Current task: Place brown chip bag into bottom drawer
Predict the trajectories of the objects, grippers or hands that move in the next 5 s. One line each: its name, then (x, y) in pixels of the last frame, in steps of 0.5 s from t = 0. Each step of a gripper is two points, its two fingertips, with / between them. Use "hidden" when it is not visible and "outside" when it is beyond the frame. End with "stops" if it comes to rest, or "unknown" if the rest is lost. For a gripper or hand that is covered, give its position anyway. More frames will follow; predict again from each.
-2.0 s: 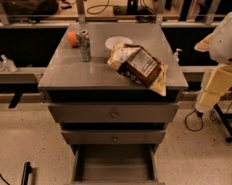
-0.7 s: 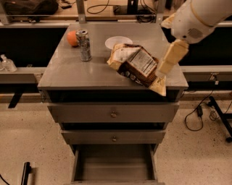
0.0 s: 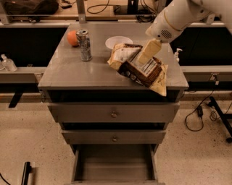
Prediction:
brown chip bag: (139, 67) (138, 65) (138, 64) (131, 76) (126, 90) (122, 104) (118, 118) (121, 125) (125, 141) (134, 158) (133, 160)
robot gripper: (137, 64)/(146, 34) (137, 62)/(141, 48) (138, 59)/(140, 56) (132, 72)/(134, 69) (127, 87)/(128, 83) (121, 102)/(123, 98) (116, 117)/(117, 113) (120, 124)/(121, 120) (124, 140)/(125, 136) (133, 157)/(134, 153) (133, 158)/(133, 155)

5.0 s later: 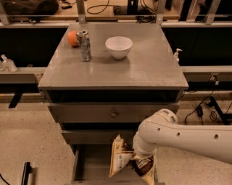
brown chip bag: (133, 160) (120, 142) (123, 131) (132, 143) (130, 170) (131, 172) (129, 171) (130, 168) (130, 167) (130, 164) (133, 164)
robot gripper: (133, 158)/(133, 155) (121, 142)/(122, 138) (126, 127)/(126, 122) (134, 142)/(134, 138) (133, 171)/(132, 167) (134, 173)/(133, 169) (133, 171)/(132, 168) (133, 168)/(133, 164) (133, 167)/(133, 162) (132, 164)/(133, 158) (135, 163)/(135, 158)

